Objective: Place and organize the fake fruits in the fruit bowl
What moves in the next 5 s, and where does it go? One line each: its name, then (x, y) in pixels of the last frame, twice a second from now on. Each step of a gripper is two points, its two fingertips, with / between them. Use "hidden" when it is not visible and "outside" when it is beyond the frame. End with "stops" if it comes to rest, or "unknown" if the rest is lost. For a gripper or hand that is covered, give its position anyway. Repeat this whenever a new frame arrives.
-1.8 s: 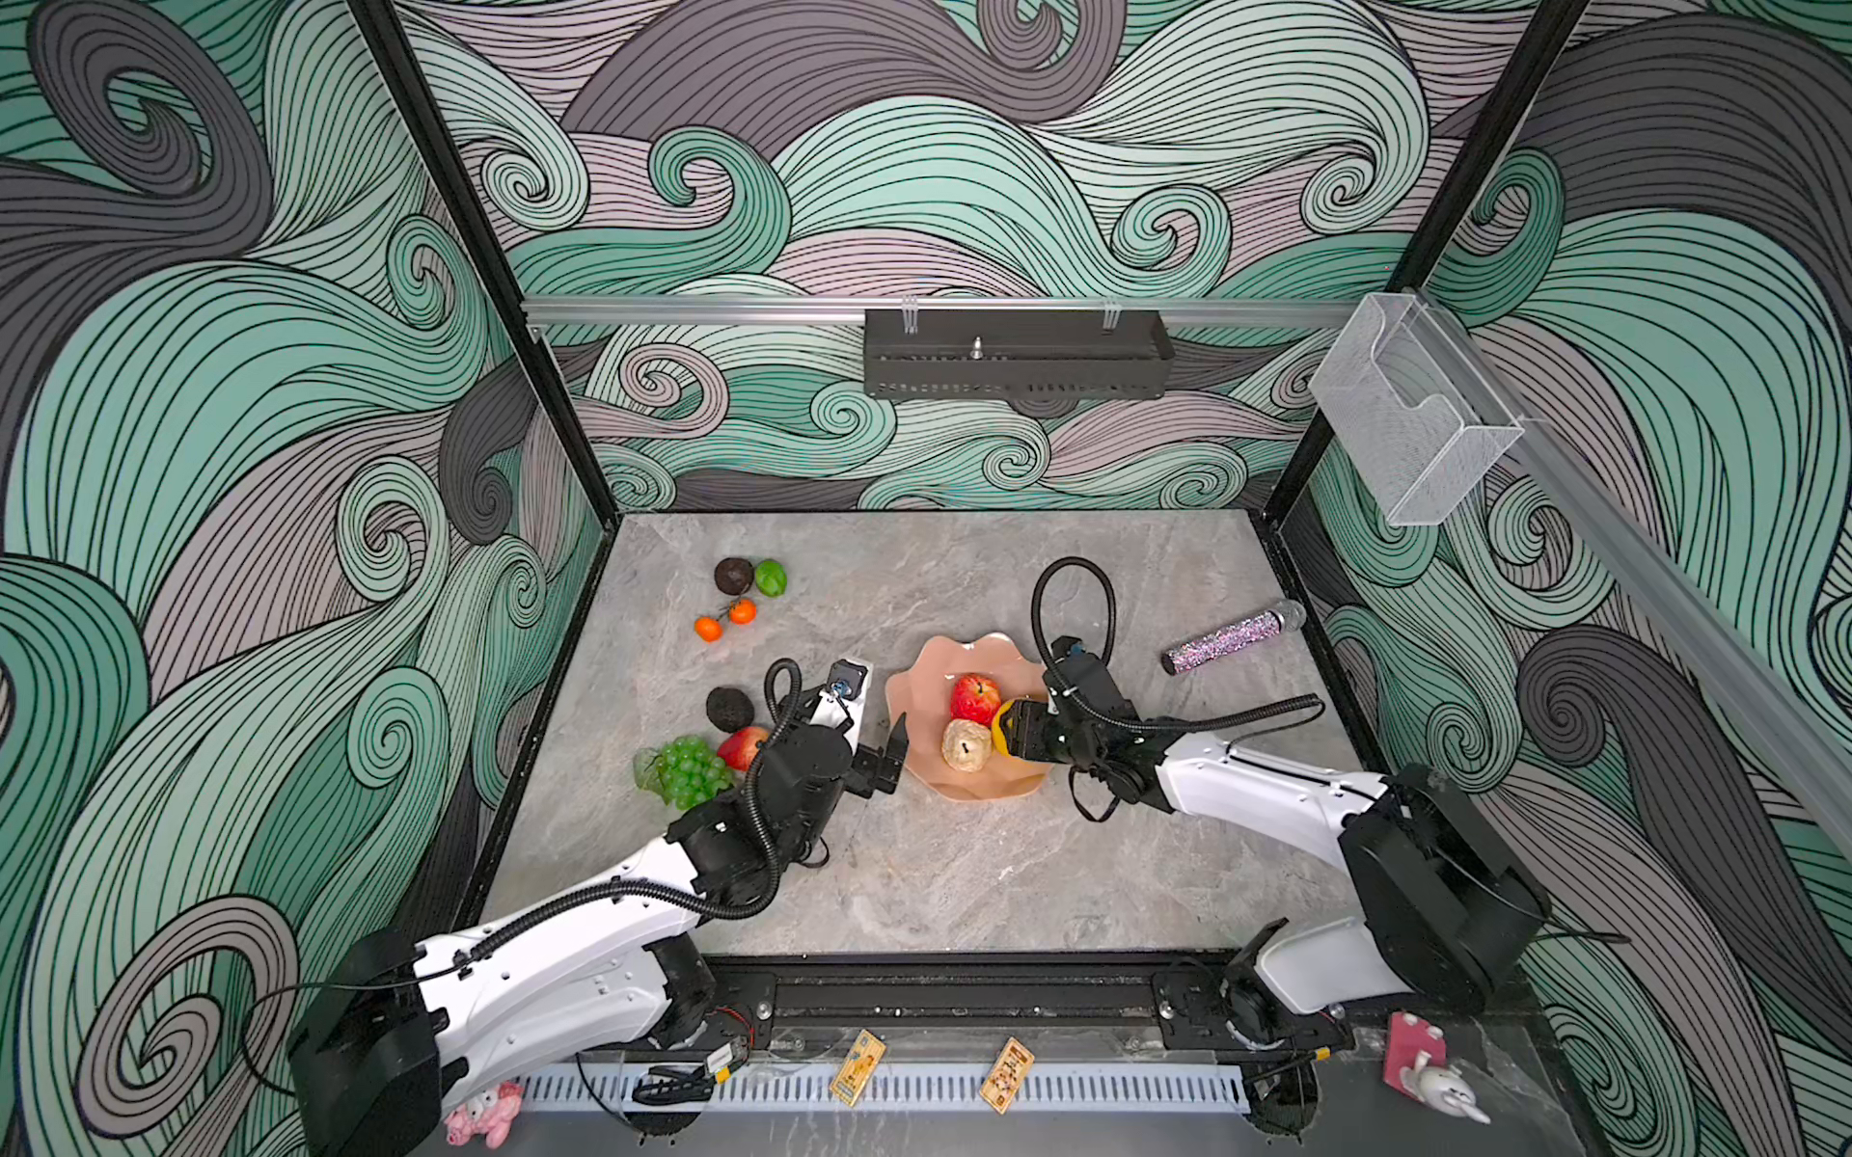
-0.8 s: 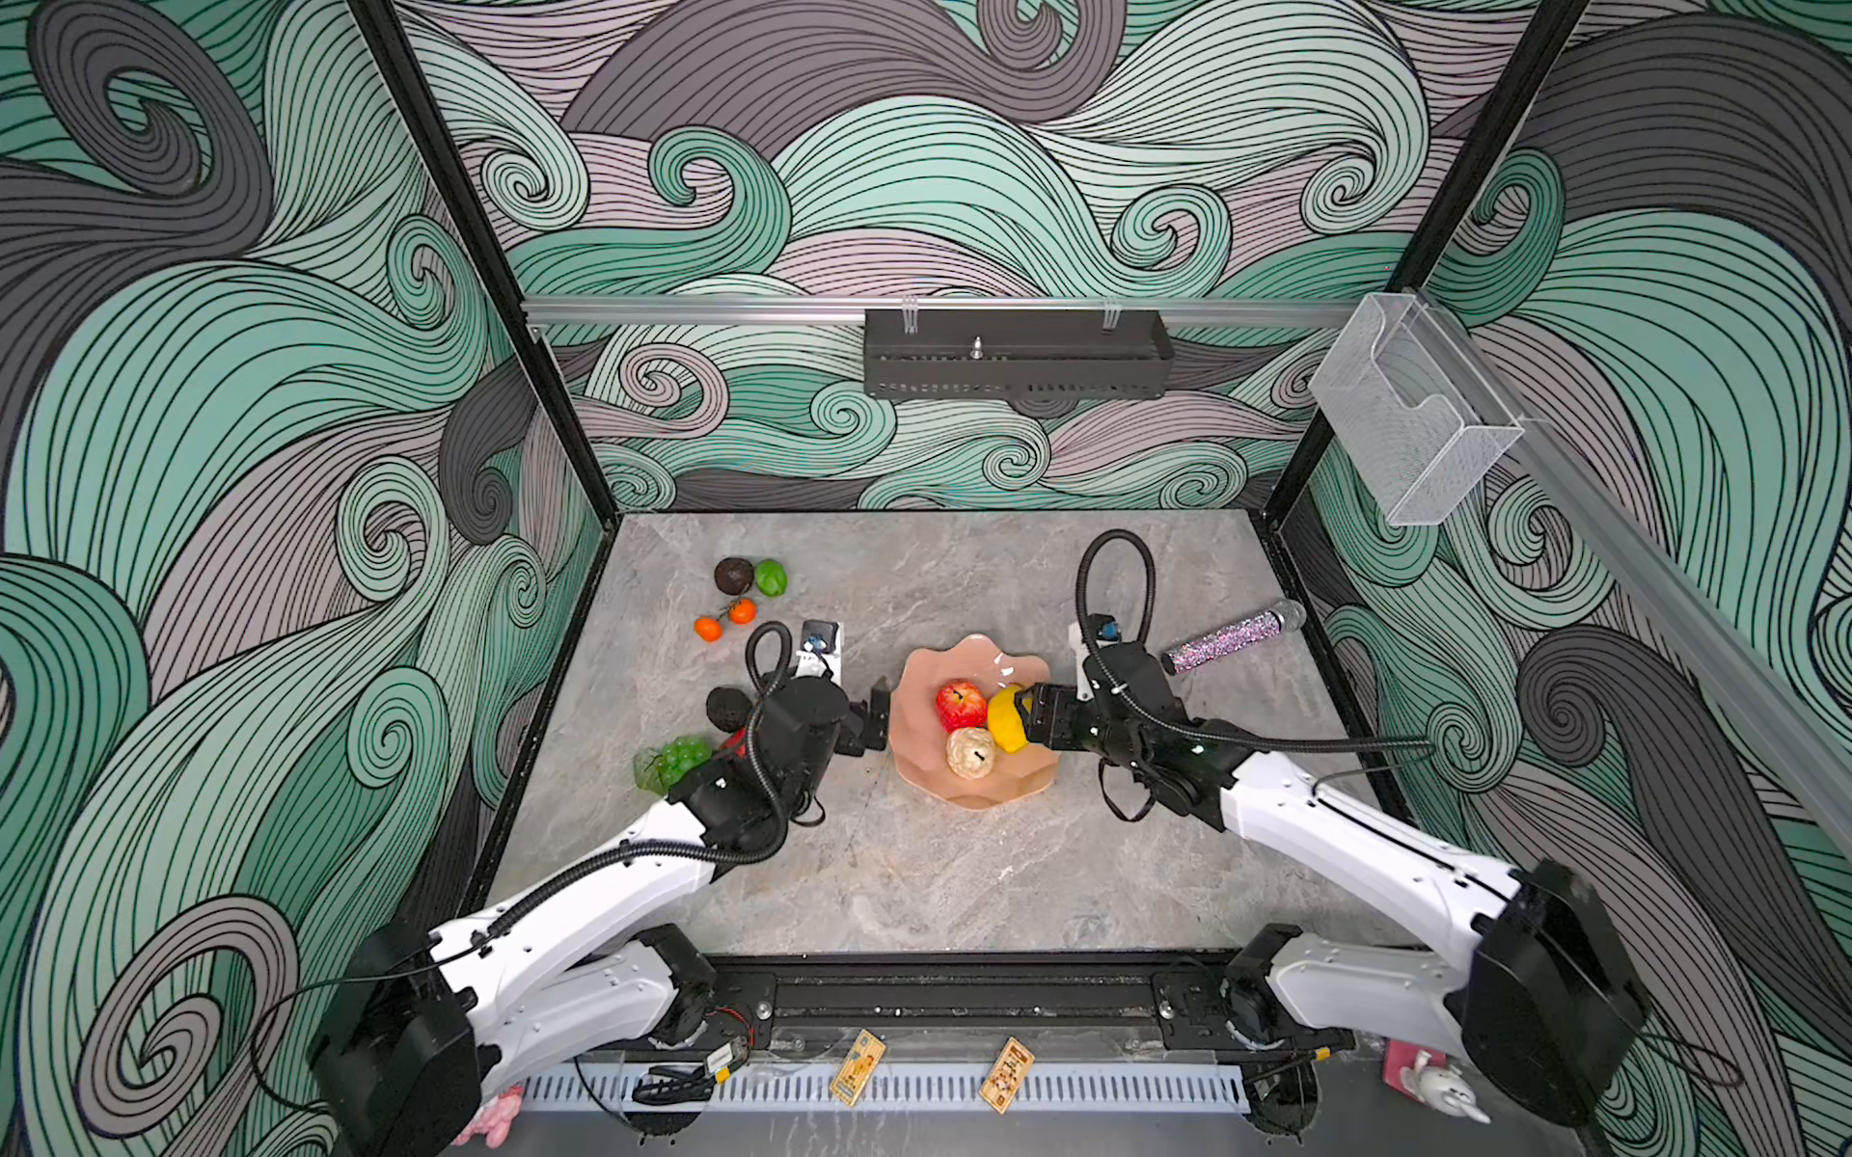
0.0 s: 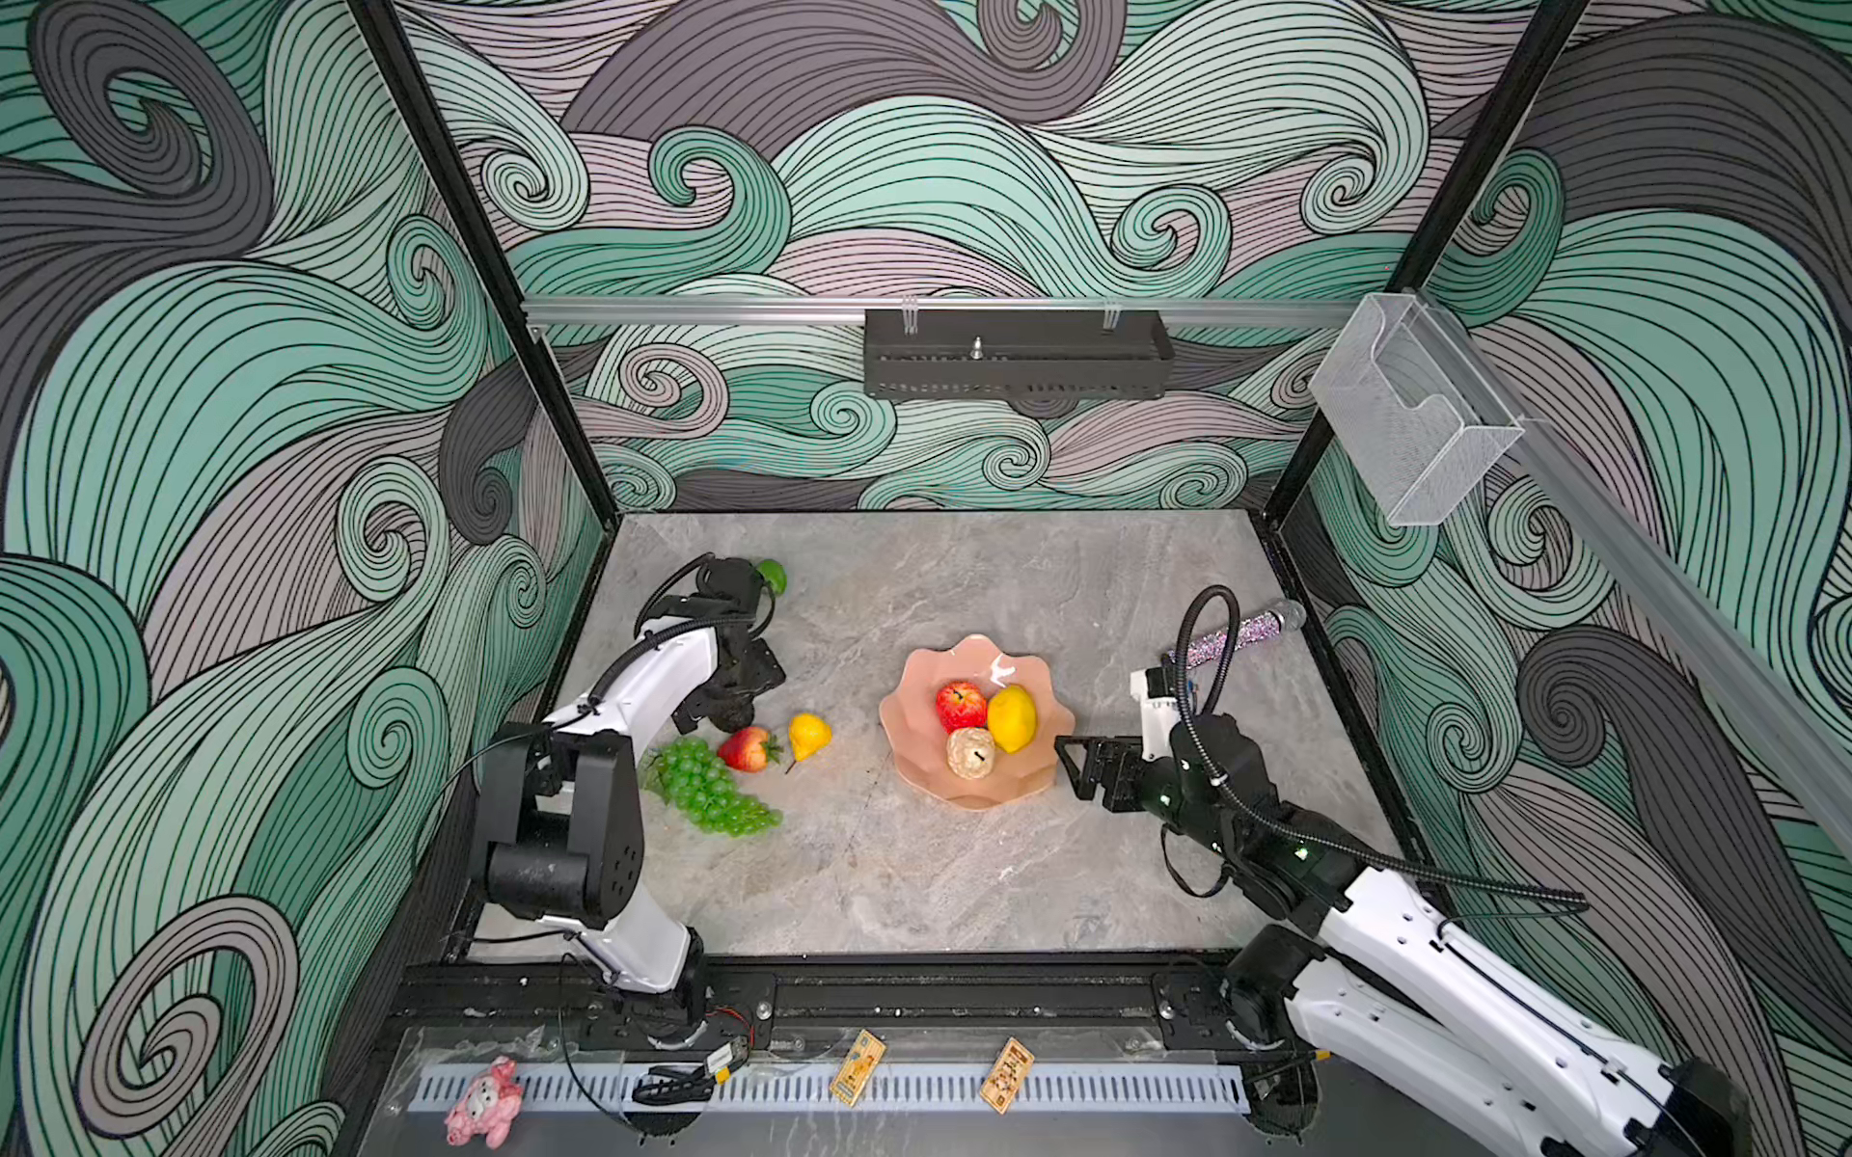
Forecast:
dark avocado: (729, 709) (729, 709) (729, 709) (729, 709) (758, 689) (859, 688) (987, 701) (1027, 717) (1042, 726) (1036, 707) (975, 709)
left gripper: (778, 683)/(715, 703) (768, 696)/(699, 723) (764, 702)/(703, 723) (759, 707)/(708, 723) (783, 684)/(742, 702) (882, 676)/(845, 702) (1010, 684)/(975, 718) (1043, 703)/(1018, 740) (1055, 713)/(1033, 757) (991, 731)/(960, 722) (857, 721)/(823, 714)
right gripper: (1056, 740)/(1079, 793) (1053, 749)/(1079, 801) (1053, 751)/(1079, 801) (1053, 752)/(1079, 801) (1053, 744)/(1079, 795) (1050, 725)/(1078, 778) (1045, 703)/(1077, 755) (1039, 702)/(1062, 748) (1034, 705)/(1050, 746) (1023, 688)/(1030, 729) (963, 691)/(969, 736)

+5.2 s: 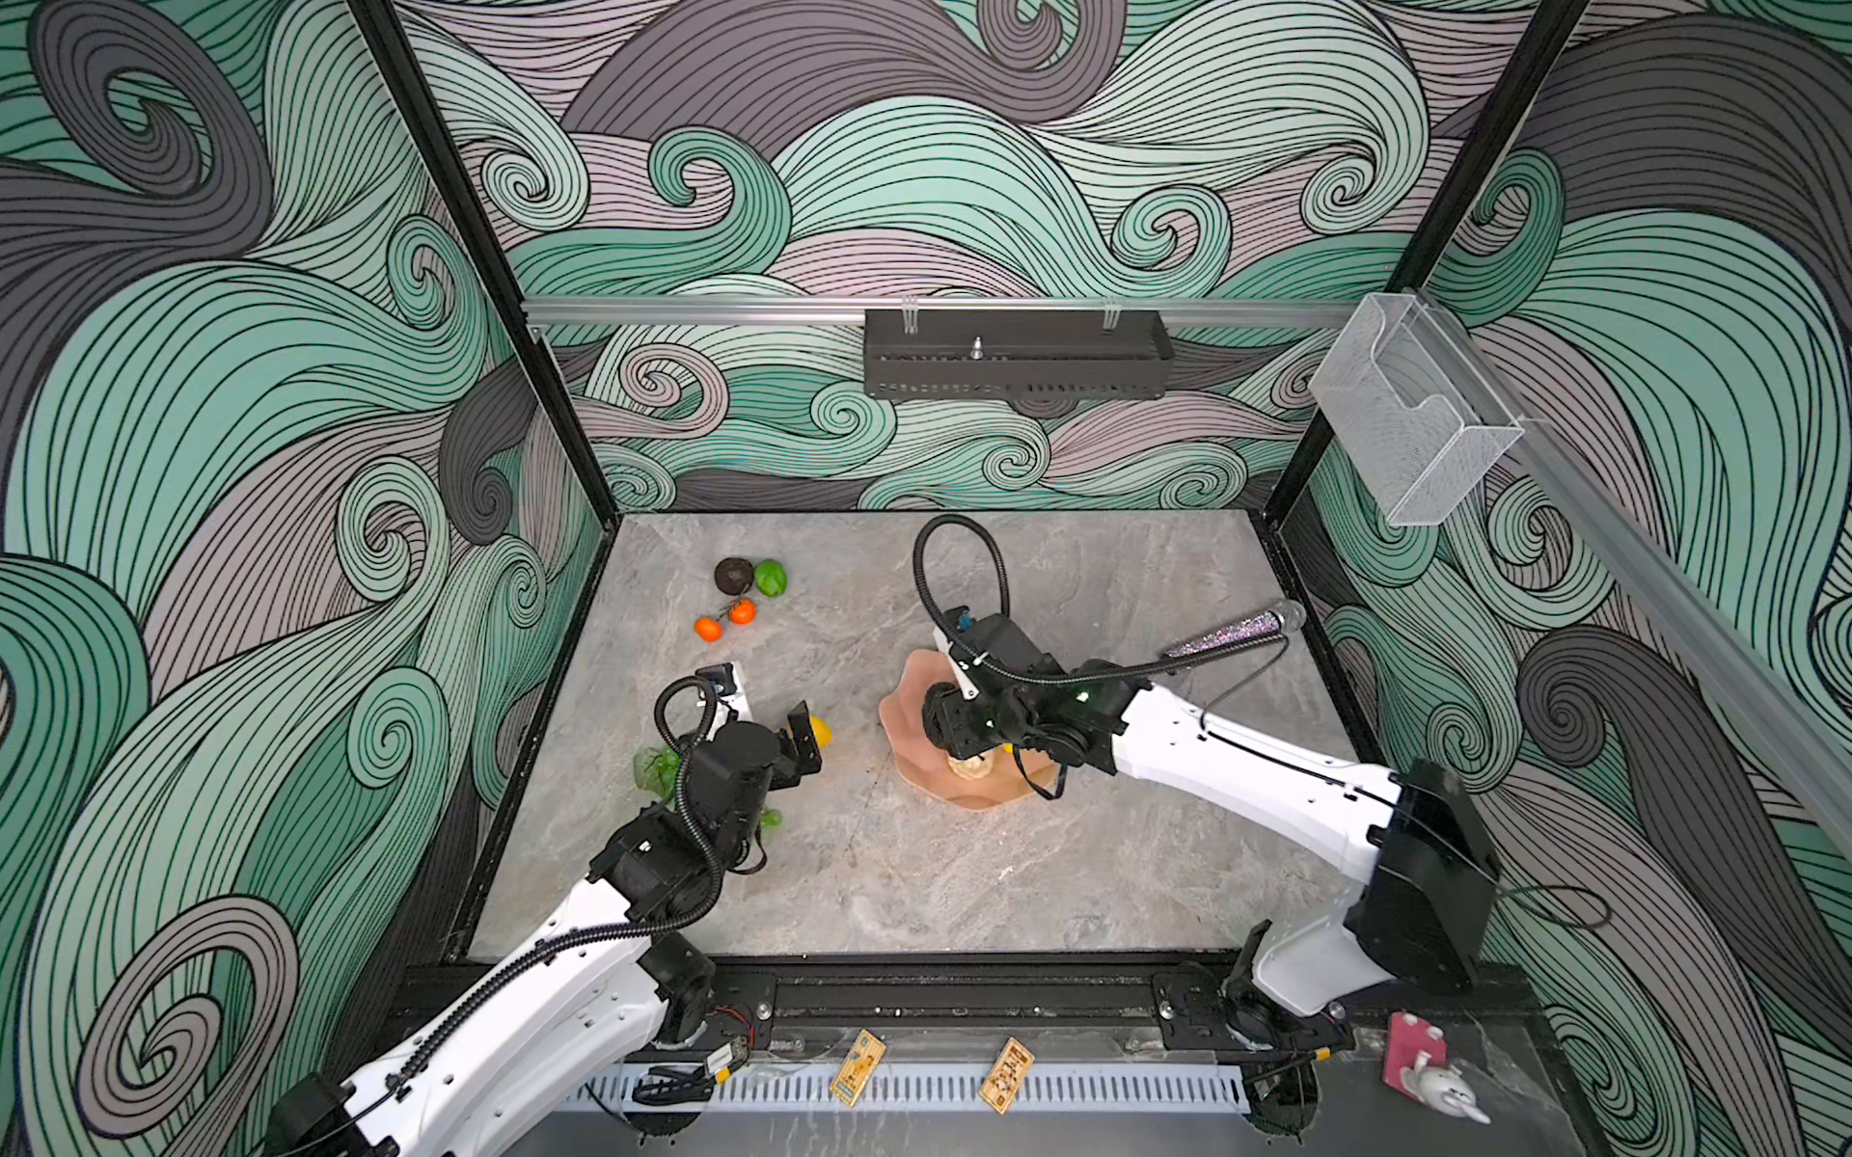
left gripper: (807, 712)/(773, 720) (799, 720)/(762, 729) (796, 720)/(758, 728) (796, 719)/(758, 727) (796, 718)/(758, 726) (810, 650)/(765, 659) (811, 597)/(760, 612) (794, 583)/(743, 598) (774, 577)/(724, 591) (758, 572)/(709, 584) (755, 571)/(712, 584)
right gripper: (935, 697)/(943, 743) (907, 713)/(925, 759) (899, 714)/(919, 761) (895, 714)/(917, 761) (892, 714)/(915, 761) (951, 717)/(970, 768) (1022, 747)/(1046, 809) (1041, 761)/(1067, 825) (1048, 769)/(1074, 833) stops

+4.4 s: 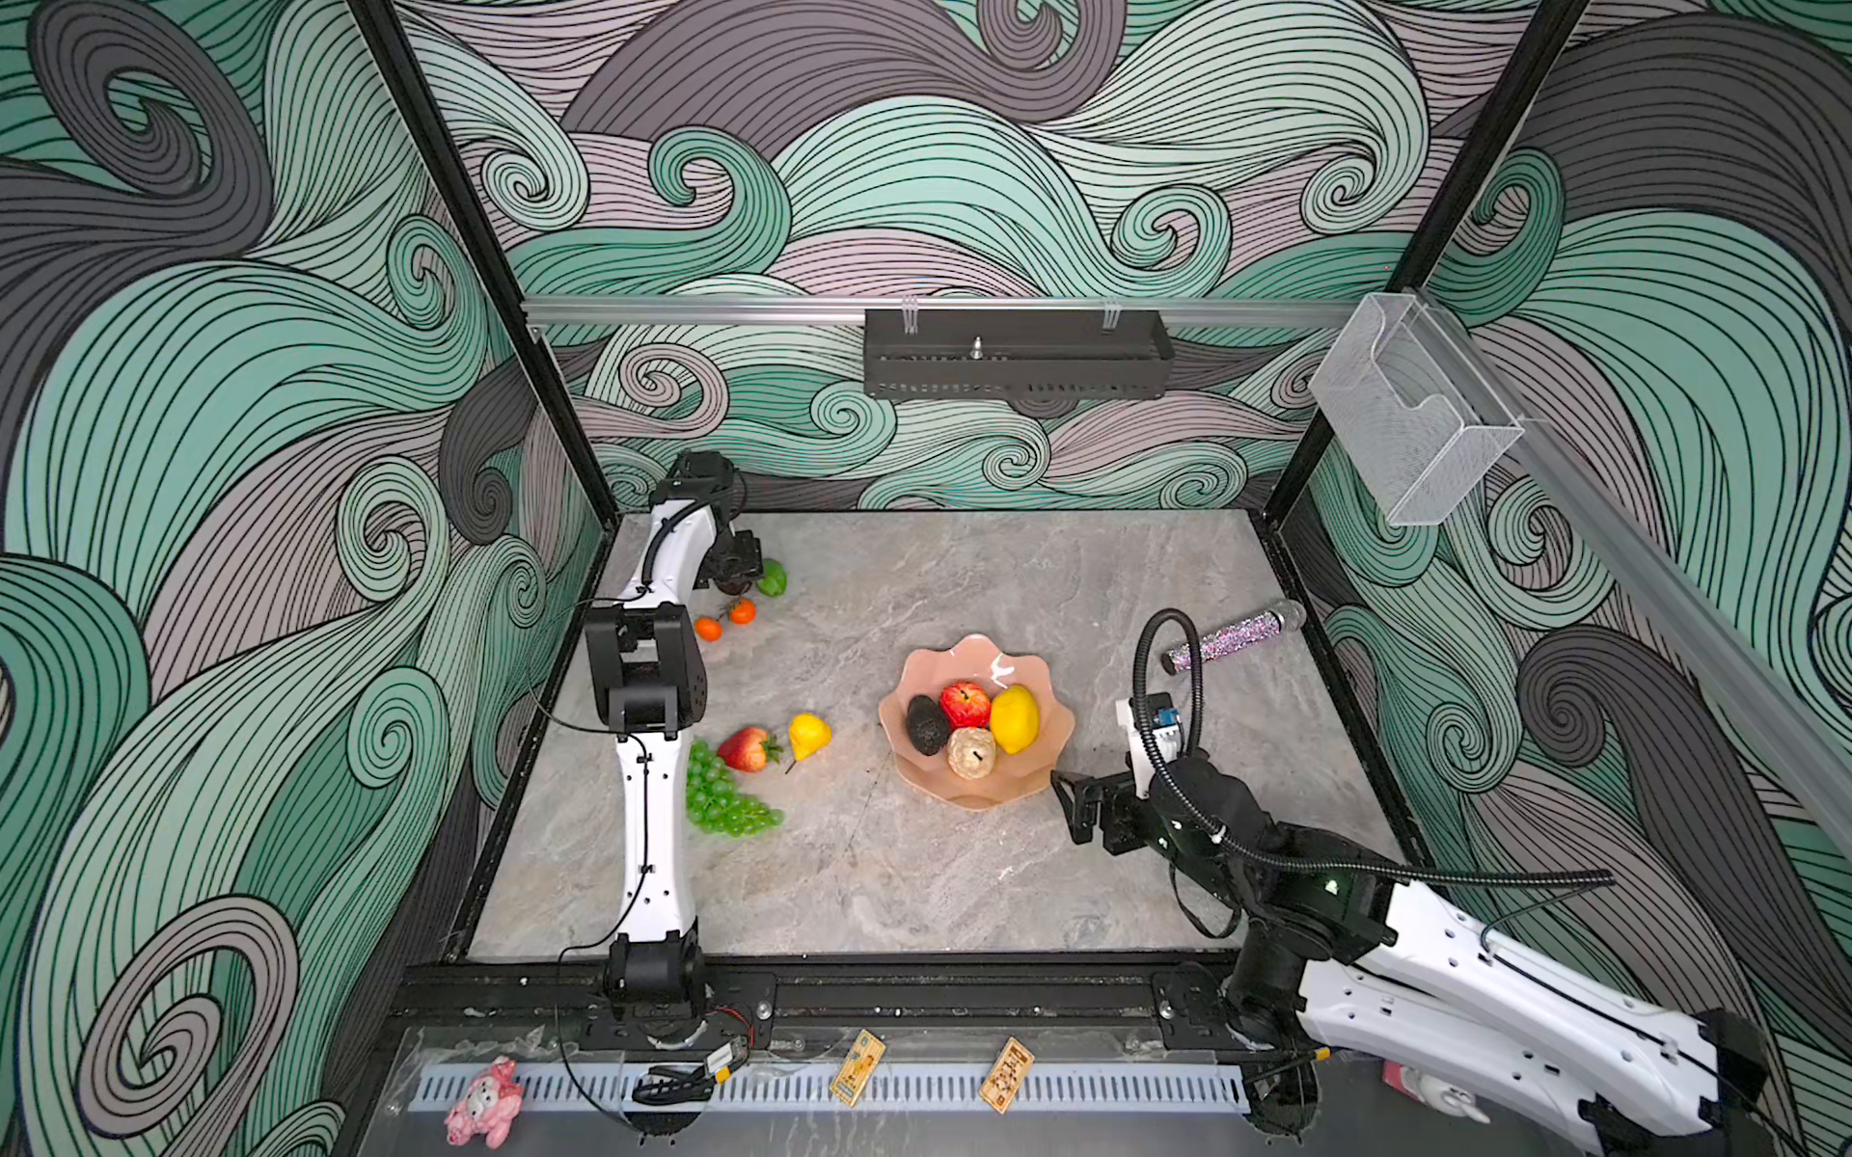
dark mangosteen with green top: (732, 576) (732, 576) (732, 576) (737, 573) (814, 616) (890, 659) (952, 697) (984, 718) (987, 723) (987, 723) (996, 706)
left gripper: (758, 573)/(709, 584) (756, 572)/(711, 584) (753, 570)/(714, 584) (757, 567)/(720, 582) (831, 610)/(803, 633) (905, 654)/(886, 684) (957, 687)/(955, 725) (982, 702)/(992, 743) (984, 705)/(998, 746) (984, 703)/(1001, 751) (934, 728)/(916, 744)
right gripper: (1053, 775)/(1079, 839) (1048, 778)/(1073, 840) (1044, 780)/(1067, 841) (1035, 780)/(1062, 840) (1028, 758)/(1055, 820) (1020, 736)/(1049, 800) (1017, 707)/(1046, 767) (1007, 696)/(1038, 752) (1002, 706)/(1022, 745) (1001, 709)/(1016, 741) (1005, 687)/(1018, 727)

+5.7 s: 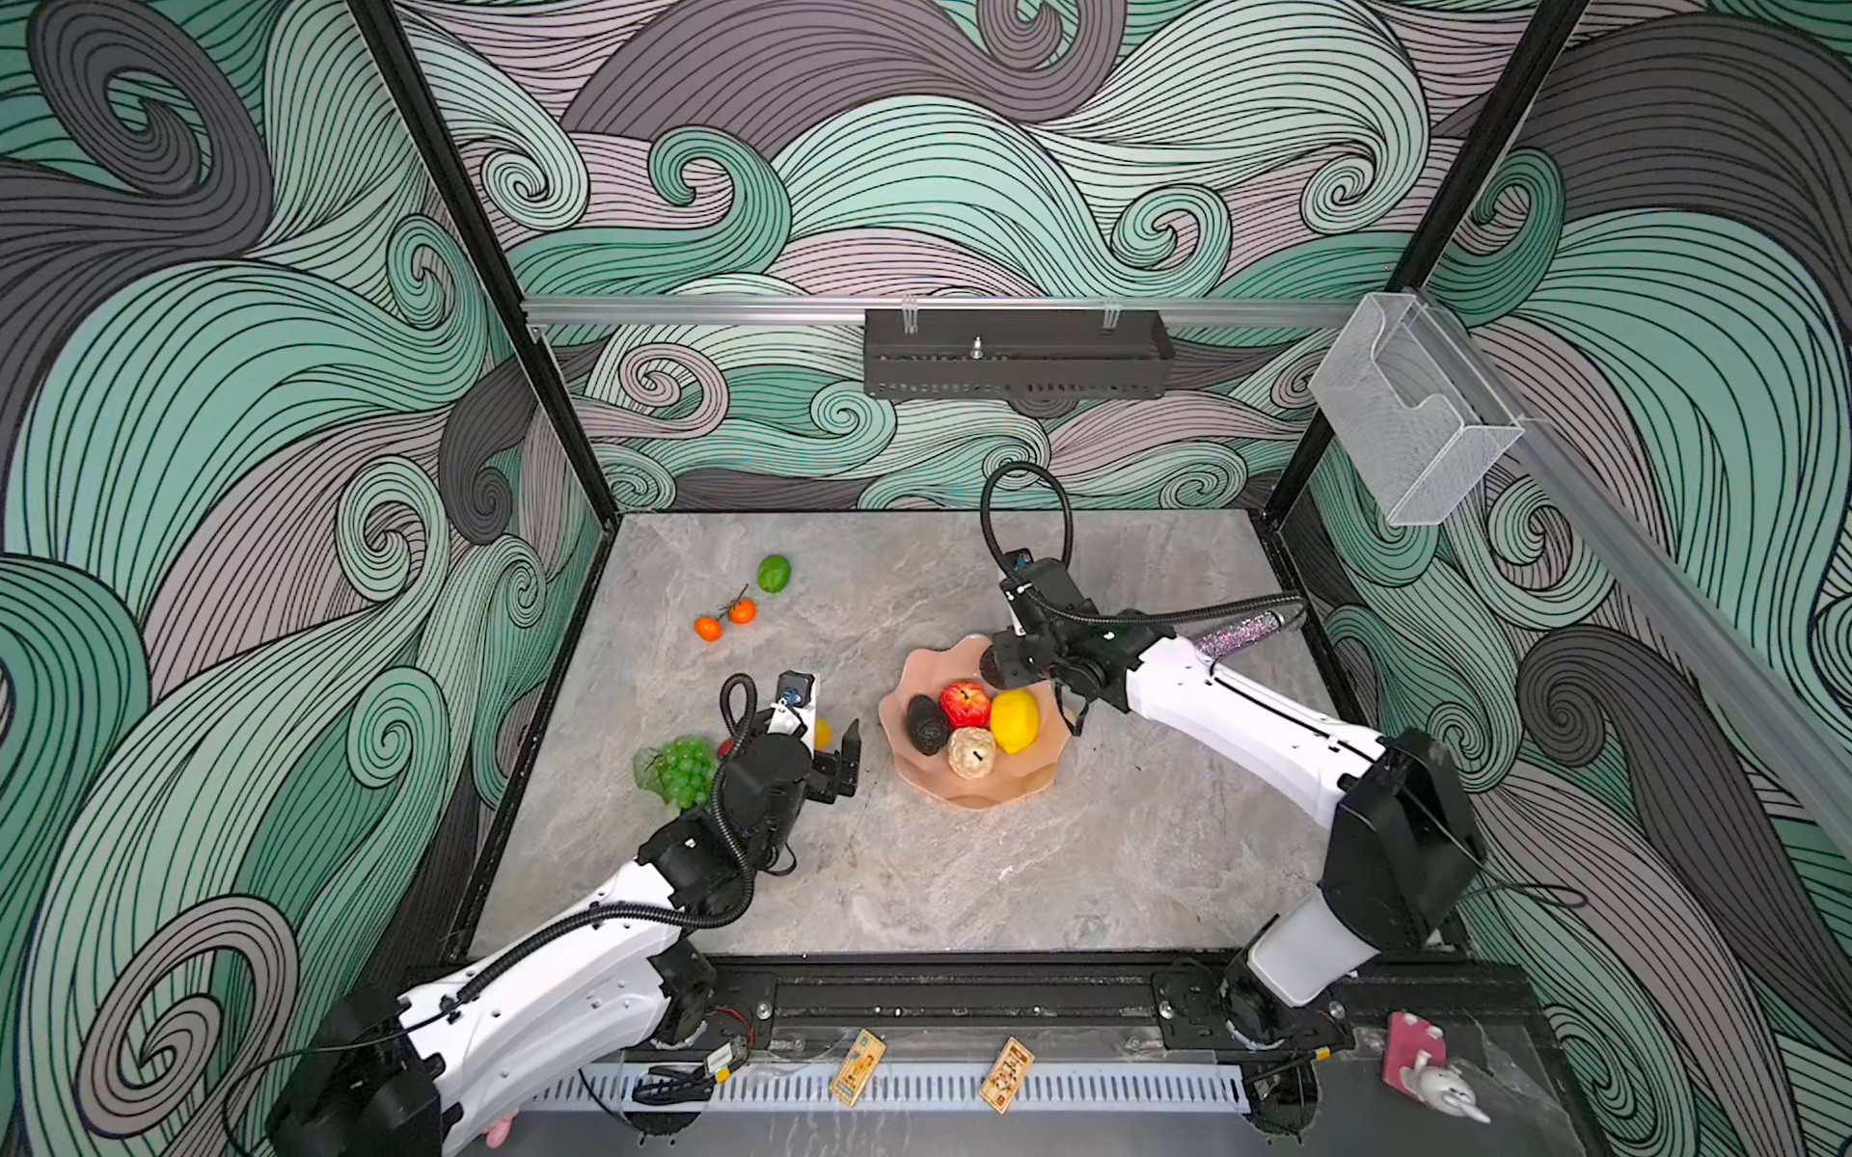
left gripper: (857, 723)/(822, 729) (858, 728)/(823, 734) (860, 732)/(825, 738) (864, 721)/(829, 727) (874, 666)/(837, 675) (845, 613)/(800, 620) (816, 560)/(763, 566) (805, 561)/(754, 567) (803, 567)/(757, 576) (808, 559)/(768, 576) (813, 551)/(780, 576)
right gripper: (995, 642)/(1007, 683) (987, 649)/(1009, 686) (980, 654)/(1010, 688) (987, 646)/(1017, 684) (1030, 624)/(1045, 677) (1069, 678)/(1091, 738) (1109, 733)/(1137, 798) (1109, 743)/(1136, 807) (1101, 742)/(1127, 803) stops

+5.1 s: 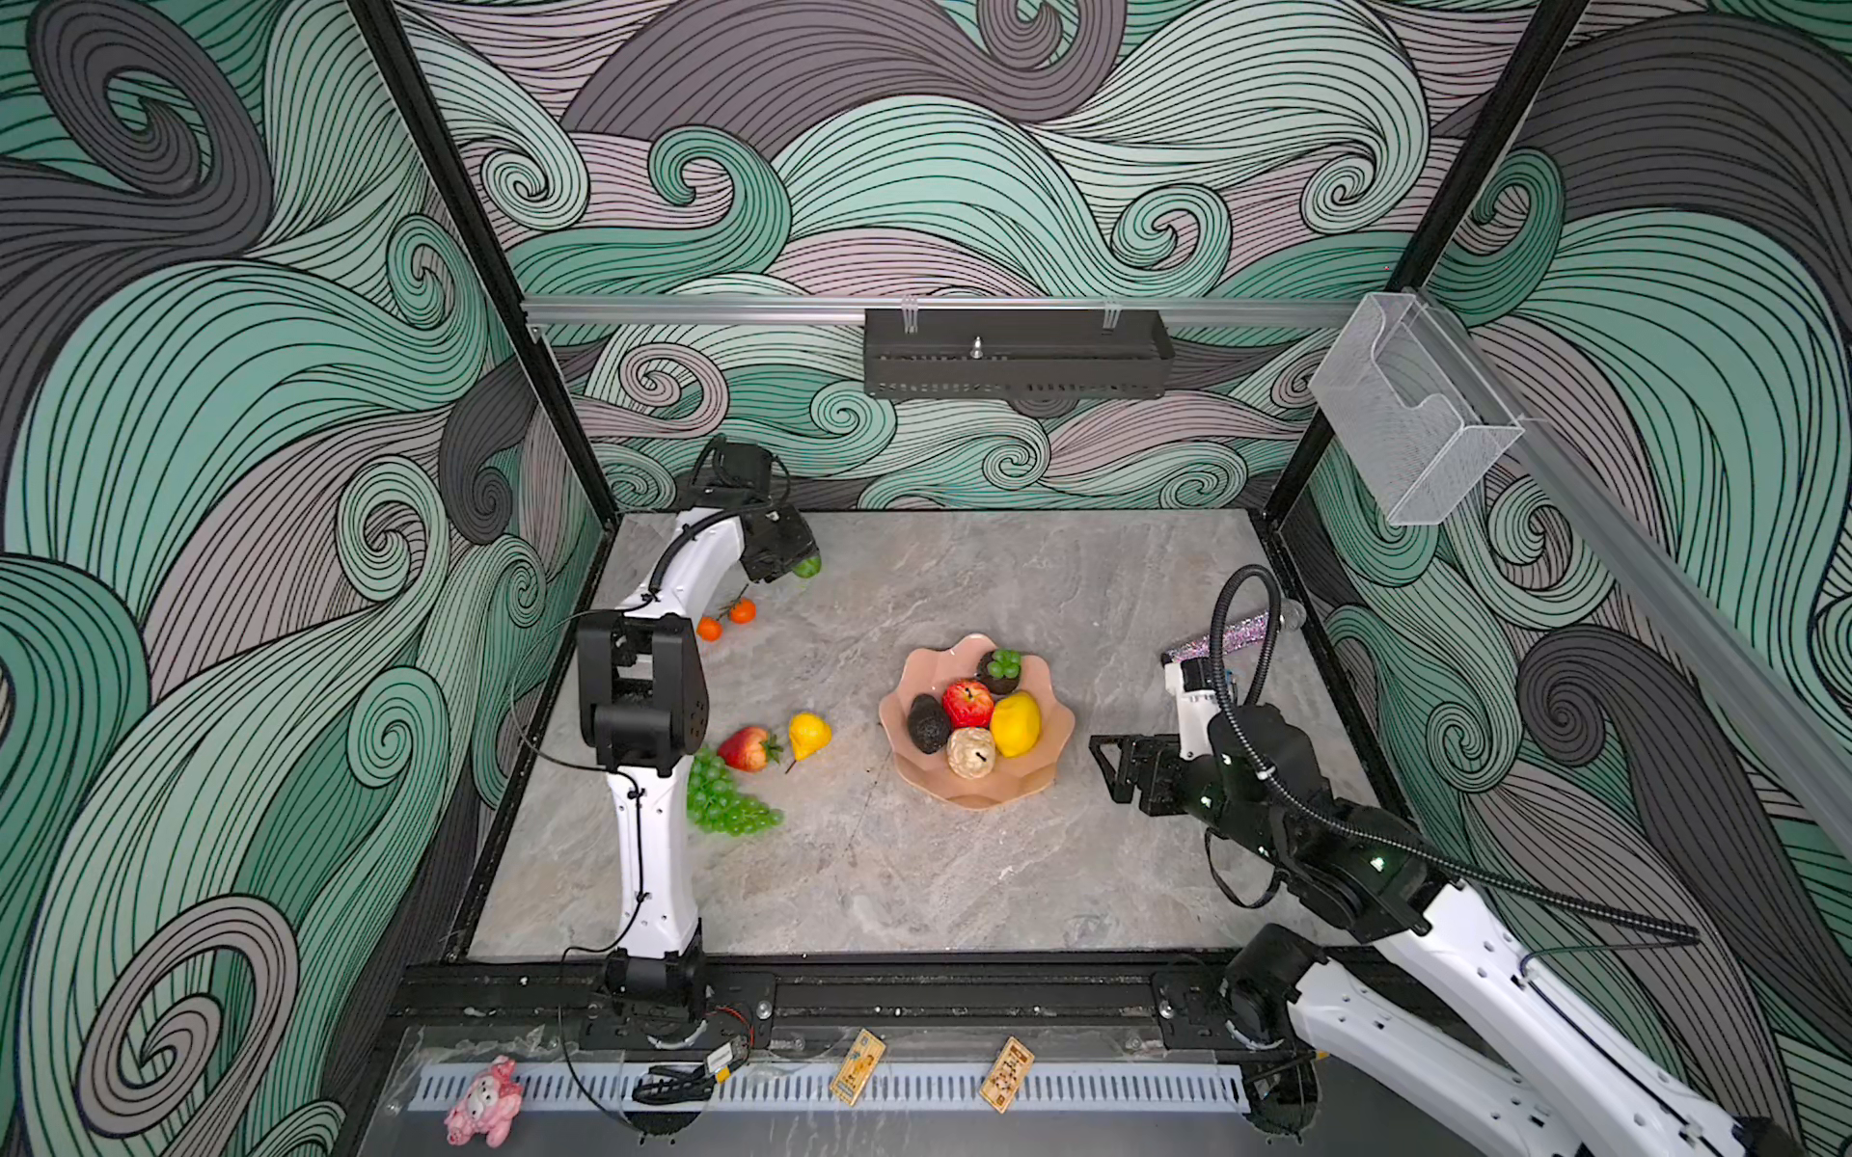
green lime: (802, 561) (831, 615) (915, 689) (941, 698) (963, 702) (981, 704) (997, 705) (1013, 715) (1022, 742) (1018, 760) (1015, 764)
left gripper: (813, 550)/(781, 576) (838, 598)/(817, 633) (920, 672)/(900, 709) (946, 682)/(925, 718) (967, 687)/(947, 722) (976, 683)/(952, 724) (981, 676)/(952, 725) (941, 671)/(913, 723) (846, 678)/(827, 723) (819, 692)/(802, 736) (805, 694)/(791, 738)
right gripper: (1091, 738)/(1117, 798) (1050, 727)/(1079, 782) (996, 718)/(1028, 770) (978, 717)/(1010, 771) (962, 717)/(994, 772) (971, 711)/(996, 762) (989, 703)/(1004, 747) (1009, 705)/(1016, 746) (1021, 727)/(1026, 769) (1014, 742)/(1023, 783) (1009, 745)/(1021, 788)

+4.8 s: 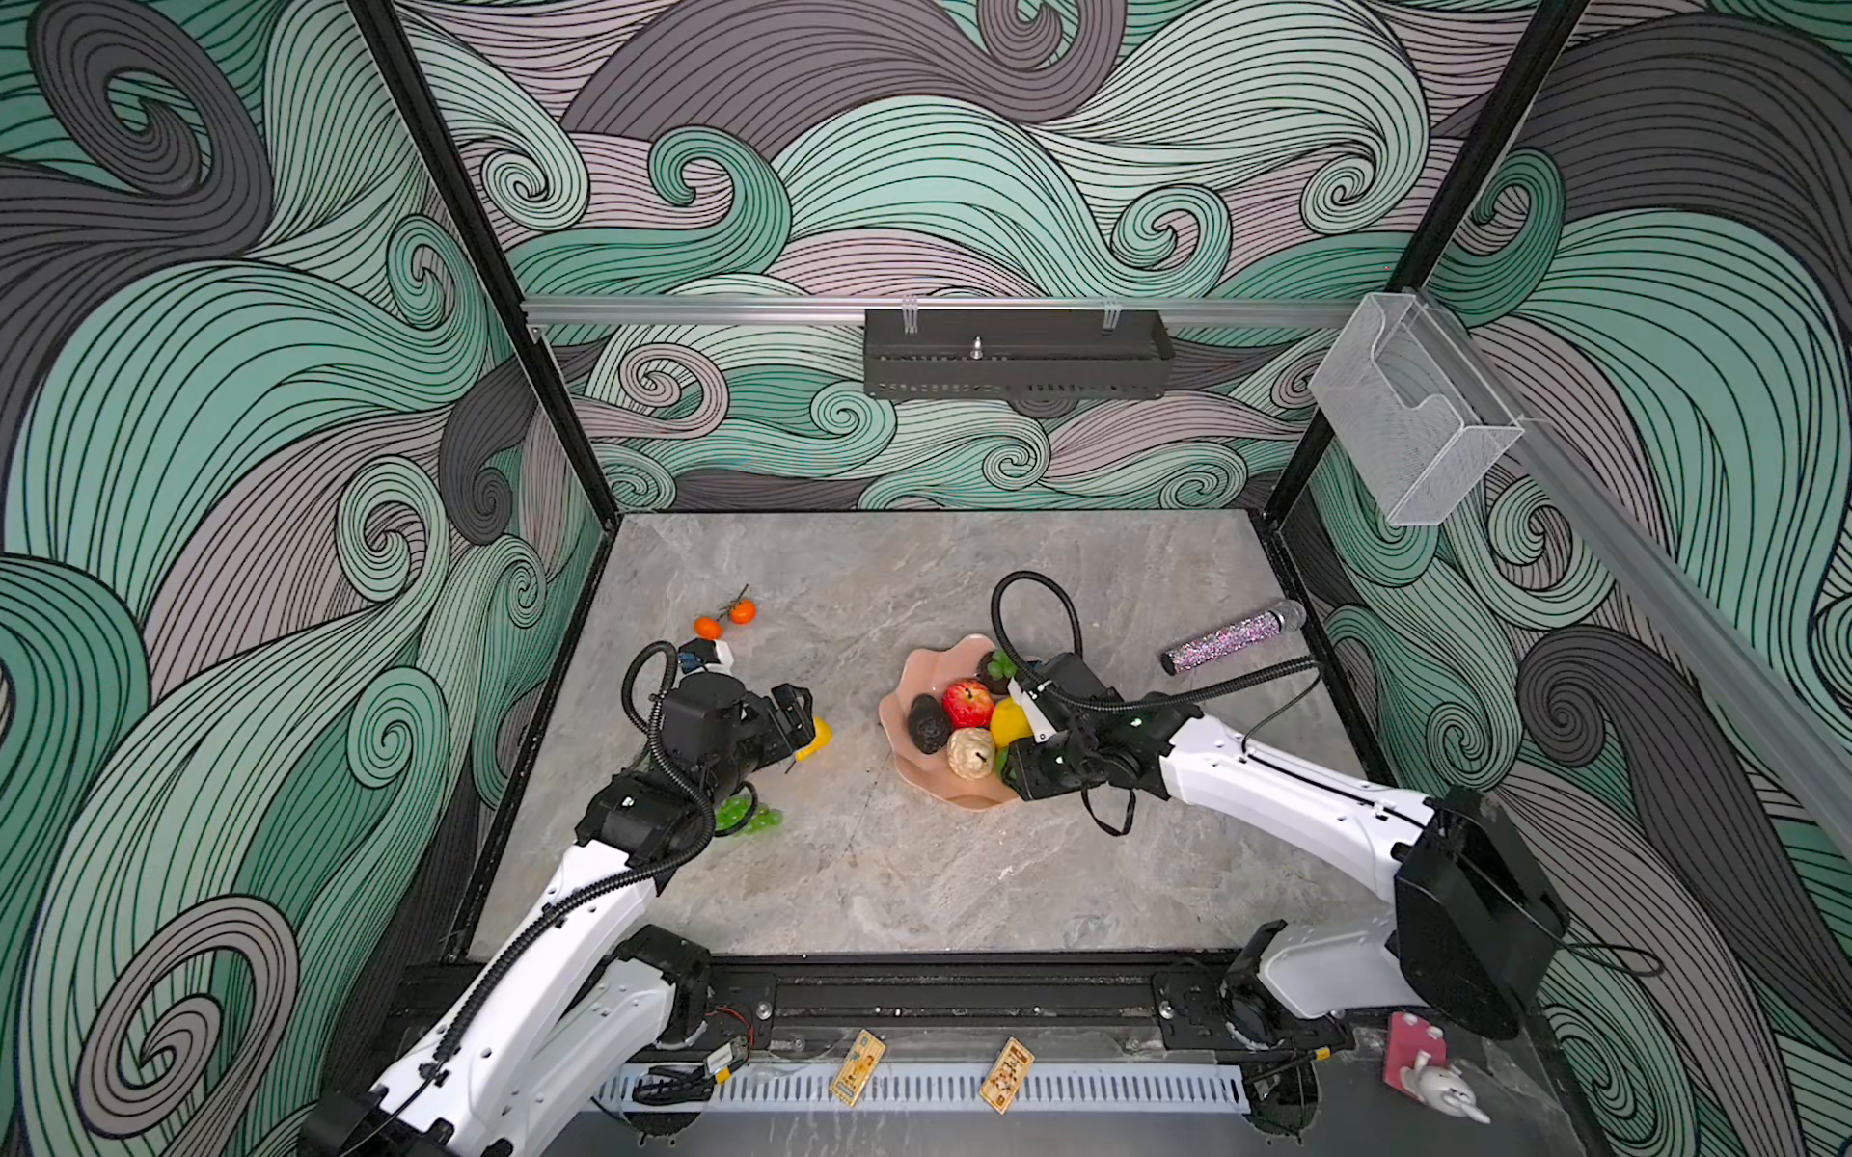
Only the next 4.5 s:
small yellow pear: (807, 735) (807, 735) (807, 735) (807, 735) (807, 735) (807, 735) (807, 735) (807, 735) (807, 735) (839, 683)
left gripper: (807, 694)/(793, 738) (802, 694)/(787, 738) (799, 691)/(784, 735) (802, 671)/(787, 714) (814, 635)/(773, 669) (830, 674)/(754, 685) (843, 718)/(766, 710) (833, 735)/(784, 726) (830, 735)/(787, 726) (854, 665)/(819, 697)
right gripper: (1010, 746)/(1022, 787) (1007, 743)/(1019, 790) (1004, 743)/(1019, 793) (1016, 735)/(1030, 787) (1035, 747)/(1062, 799) (1048, 768)/(1082, 822) (1057, 775)/(1094, 832) (1065, 775)/(1100, 833) (1065, 775)/(1100, 833) (1030, 746)/(1062, 801)

